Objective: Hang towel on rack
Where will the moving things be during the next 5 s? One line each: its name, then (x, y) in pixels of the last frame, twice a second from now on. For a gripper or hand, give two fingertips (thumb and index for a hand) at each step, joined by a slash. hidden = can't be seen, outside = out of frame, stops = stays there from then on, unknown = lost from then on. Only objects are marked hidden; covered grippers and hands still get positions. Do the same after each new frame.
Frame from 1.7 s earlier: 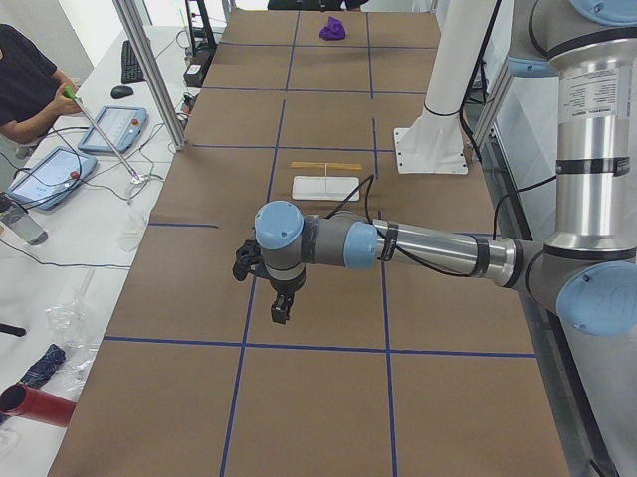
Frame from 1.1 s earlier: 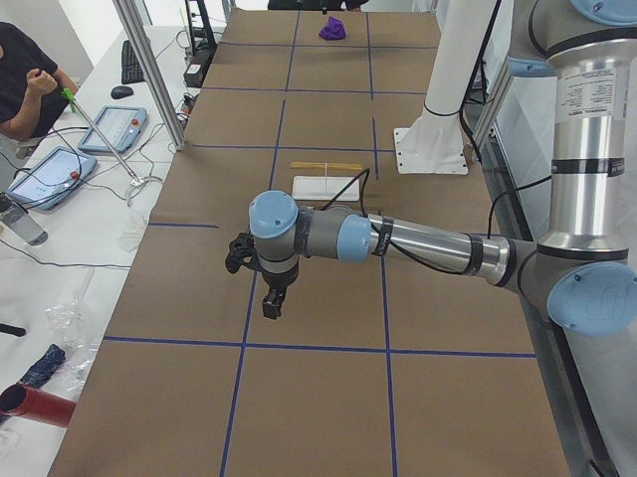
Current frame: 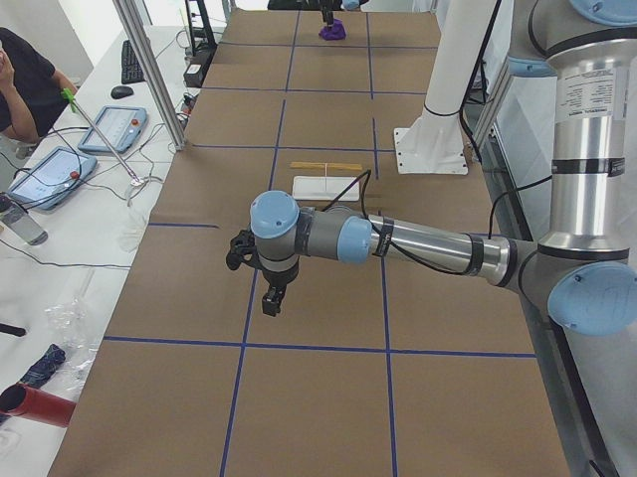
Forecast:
purple towel: (332, 30) (332, 30) (332, 31) (331, 30) (329, 32) (330, 50) (331, 67) (336, 83) (338, 91) (335, 94) (333, 95)
hand on the left: (1, 53)/(4, 54) (1, 51)/(4, 51) (1, 50)/(4, 47) (32, 74)/(38, 75) (65, 99)/(75, 106) (67, 98)/(76, 104) stops
robot's left gripper: (276, 310)/(290, 278) (277, 307)/(290, 275) (277, 309)/(291, 277) (277, 307)/(291, 275) (276, 300)/(291, 268) (274, 278)/(290, 247) (281, 230)/(291, 199) (294, 182)/(295, 153) (307, 145)/(302, 120) (317, 116)/(306, 95) (320, 109)/(307, 90)
robot's right gripper: (329, 31)/(325, 23) (335, 34)/(332, 28) (337, 34)/(336, 32) (333, 31)/(333, 31) (331, 8)/(331, 8) (327, 2)/(327, 2) (327, 15)/(327, 15) (338, 40)/(338, 40) (336, 49)/(336, 49) stops

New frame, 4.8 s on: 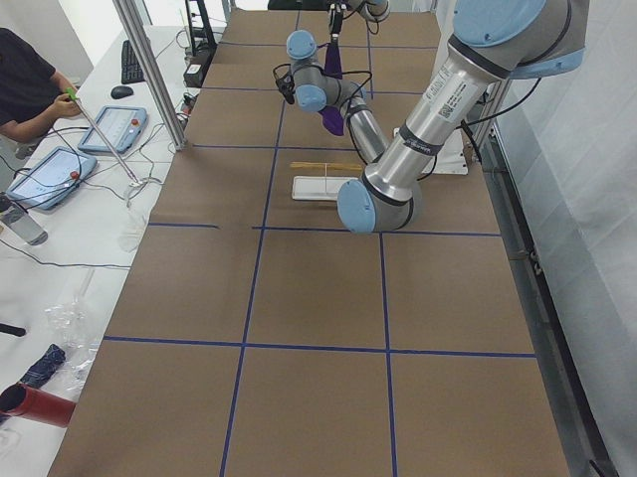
purple towel: (332, 95) (333, 95) (334, 94) (335, 93) (336, 94) (337, 96) (331, 123) (323, 134) (316, 144) (312, 151) (311, 156)
robot's left gripper: (319, 109)/(307, 90) (323, 109)/(310, 90) (329, 108)/(317, 89) (328, 107)/(318, 90) (324, 101)/(323, 100) (326, 101)/(326, 101) (325, 101)/(325, 101) (321, 101)/(320, 101) (310, 118)/(310, 117) (305, 145)/(305, 145) (305, 162)/(305, 161)
robot's right gripper: (334, 51)/(334, 51) (335, 50)/(335, 50) (336, 51)/(336, 51) (338, 51)/(338, 51) (338, 50)/(338, 50) (339, 48)/(339, 48) (338, 46)/(333, 47) (342, 36)/(333, 38) (335, 37)/(330, 36) (331, 39)/(329, 36) (328, 40)/(328, 36)

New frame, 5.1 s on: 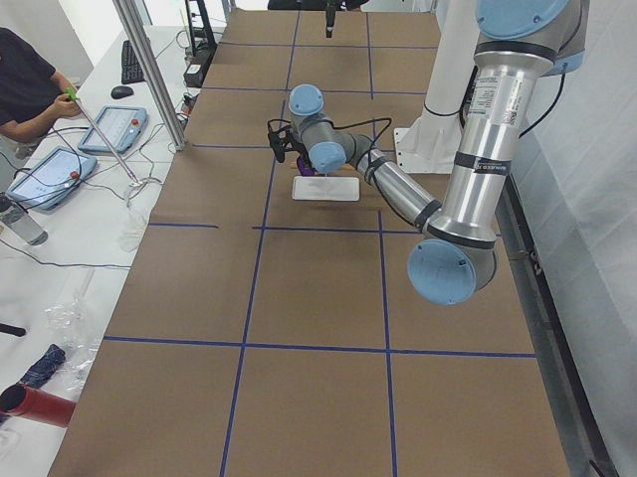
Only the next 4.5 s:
purple towel: (311, 157) (311, 166) (311, 173) stops
robot's left gripper: (305, 164)/(305, 164) (302, 182)/(302, 181) (303, 203)/(296, 183) (288, 220)/(289, 196) (259, 274)/(272, 247) (264, 317)/(277, 285) (287, 327)/(294, 293) (296, 335)/(301, 300) (295, 332)/(301, 298) (289, 322)/(297, 289)
robot's right gripper: (328, 40)/(328, 36) (328, 40)/(328, 36) (328, 40)/(328, 35) (318, 30)/(318, 23) (312, 15)/(312, 6) (321, 8)/outside (324, 8)/outside stops

